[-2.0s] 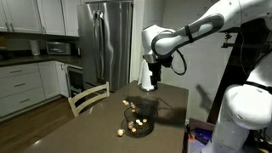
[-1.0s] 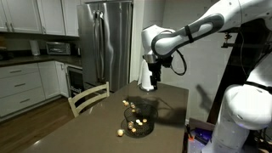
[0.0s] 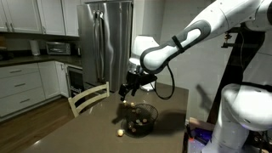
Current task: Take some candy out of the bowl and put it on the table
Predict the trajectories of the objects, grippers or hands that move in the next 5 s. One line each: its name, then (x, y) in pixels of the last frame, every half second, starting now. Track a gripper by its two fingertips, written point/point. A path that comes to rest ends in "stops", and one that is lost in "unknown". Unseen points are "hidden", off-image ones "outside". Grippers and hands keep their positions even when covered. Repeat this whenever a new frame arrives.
gripper: (132, 96)/(123, 100) (133, 97)/(122, 101) (135, 101)/(121, 103) (143, 105)/(128, 107) (143, 106)/(129, 107) (145, 107)/(132, 109) (150, 110)/(137, 114) (149, 111)/(137, 116) (143, 109)/(132, 114) (139, 112)/(127, 116) (140, 114)/(128, 118)

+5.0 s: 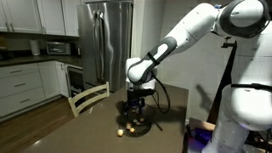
black wire mesh bowl: (137, 120) (138, 120) (140, 120) (142, 120) (143, 120) (143, 120) (144, 119) (144, 118) (144, 118) (144, 118) (142, 116)
round orange candy: (132, 130) (133, 130) (136, 130) (139, 130) (139, 130) (140, 130) (142, 129) (142, 129) (142, 129) (142, 129) (139, 127)
gold wrapped candy: (128, 126) (129, 126) (132, 127) (134, 127) (134, 127) (135, 127) (136, 126) (137, 126) (137, 126) (137, 126) (134, 125)
gripper: (140, 114)/(128, 118) (140, 114)/(128, 118) (143, 115)/(131, 119) (145, 115)/(133, 119) (145, 115)/(133, 119) (149, 117)/(138, 122) (150, 114)/(141, 121) (148, 113)/(139, 119) (146, 112)/(137, 119) (142, 114)/(137, 117) (143, 113)/(135, 118)

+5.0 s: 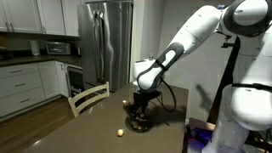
white and orange wrapped candy: (139, 119) (139, 119) (138, 119) (138, 118) (138, 117) (138, 114) (137, 109) (134, 102) (129, 95) (123, 97) (118, 103)
gripper: (143, 113)/(135, 118) (142, 114)/(134, 118) (141, 118)/(138, 120) (139, 119)/(139, 119) (139, 118)/(138, 118) (139, 117)/(139, 117) (139, 113)/(139, 113) (136, 104)/(135, 104) (130, 95)/(130, 96) (124, 97)/(123, 97) (119, 102)/(119, 103)

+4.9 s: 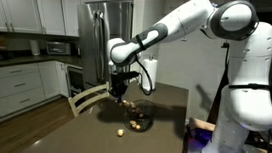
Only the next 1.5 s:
white and orange wrapped candy: (119, 102) (113, 105) (112, 112) (110, 118)
gripper: (120, 102)/(119, 102) (115, 104)/(114, 105) (112, 108)/(110, 109) (114, 108)/(107, 112)

